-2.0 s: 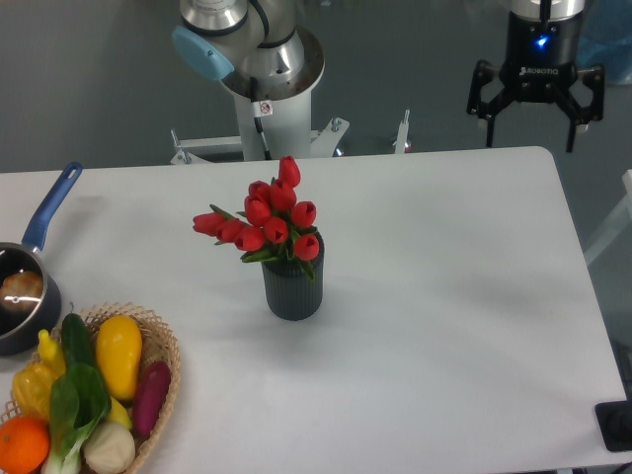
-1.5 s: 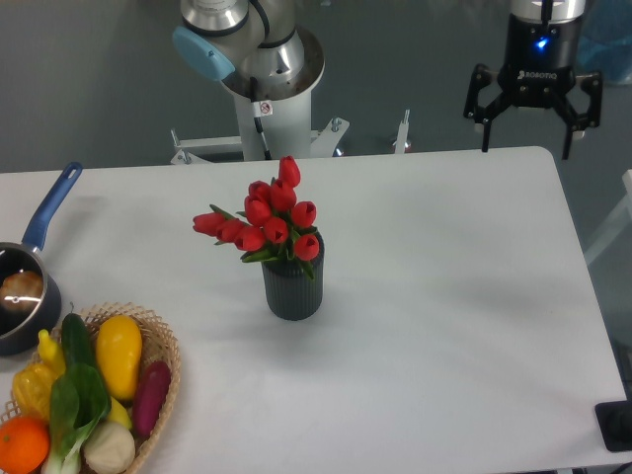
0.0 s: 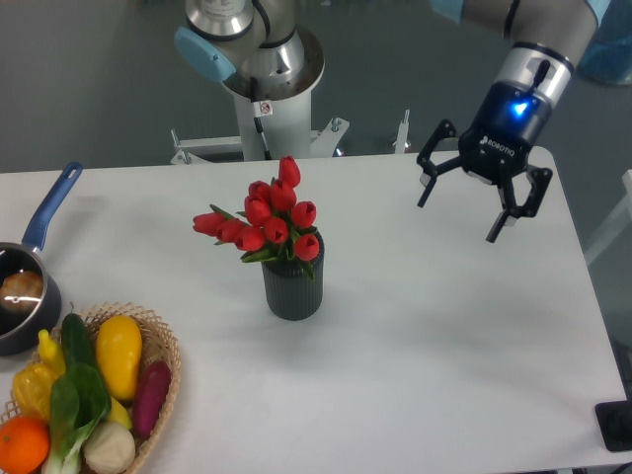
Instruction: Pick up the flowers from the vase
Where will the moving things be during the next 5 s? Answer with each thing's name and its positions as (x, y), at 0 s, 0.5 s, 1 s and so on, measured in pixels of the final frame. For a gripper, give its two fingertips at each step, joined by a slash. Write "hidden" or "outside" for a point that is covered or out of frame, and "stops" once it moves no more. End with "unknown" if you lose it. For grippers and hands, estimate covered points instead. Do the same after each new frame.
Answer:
gripper: (486, 243)/(422, 211) (447, 244)/(395, 209) (413, 263)/(366, 220) (439, 259)/(387, 218) (406, 260)/(366, 218) (358, 265)/(325, 219) (349, 251)/(321, 202) (330, 249)/(304, 200) (317, 252)/(291, 202) (303, 257)/(278, 207) (302, 257)/(277, 207)

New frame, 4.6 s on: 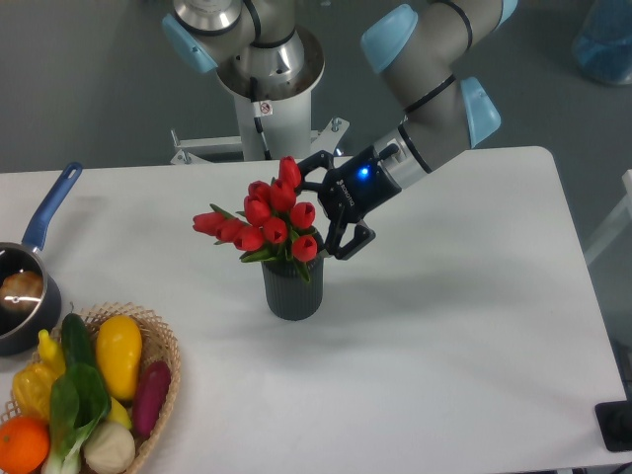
red tulip bouquet: (270, 226) (269, 226) (265, 223) (263, 220) (263, 219) (262, 219) (261, 219) (260, 218) (260, 218) (262, 214) (264, 201)
gripper: (303, 258)/(277, 207) (302, 257)/(277, 207) (300, 255)/(276, 208) (298, 253)/(277, 214) (303, 256)/(277, 208) (298, 251)/(275, 209) (295, 248)/(275, 211) (293, 244)/(277, 214) (290, 239)/(279, 218) (295, 237)/(282, 215) (299, 226)/(285, 203)

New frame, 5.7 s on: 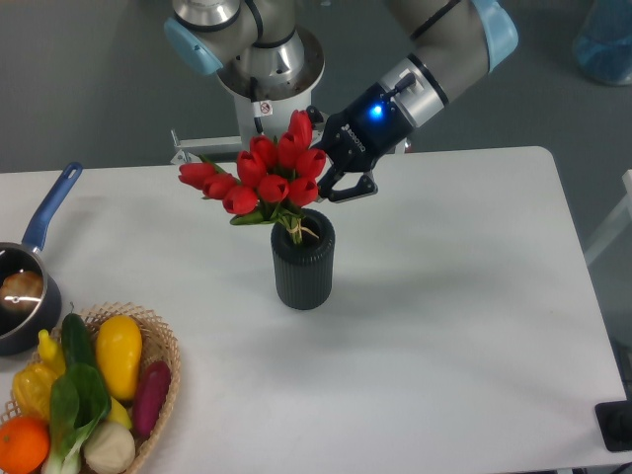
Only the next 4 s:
red tulip bouquet: (268, 182) (263, 169) (301, 144) (336, 124) (321, 100) (333, 93) (401, 115) (433, 128) (439, 132)
dark ribbed vase: (303, 260) (303, 260) (308, 259) (316, 259) (302, 268) (308, 266) stops
gripper: (294, 207)/(277, 184) (290, 195)/(272, 173) (331, 172)/(309, 152) (357, 154)/(333, 134) (337, 128)/(311, 108) (346, 124)/(320, 104) (421, 150)/(394, 131) (440, 157)/(413, 139) (442, 164)/(416, 146)

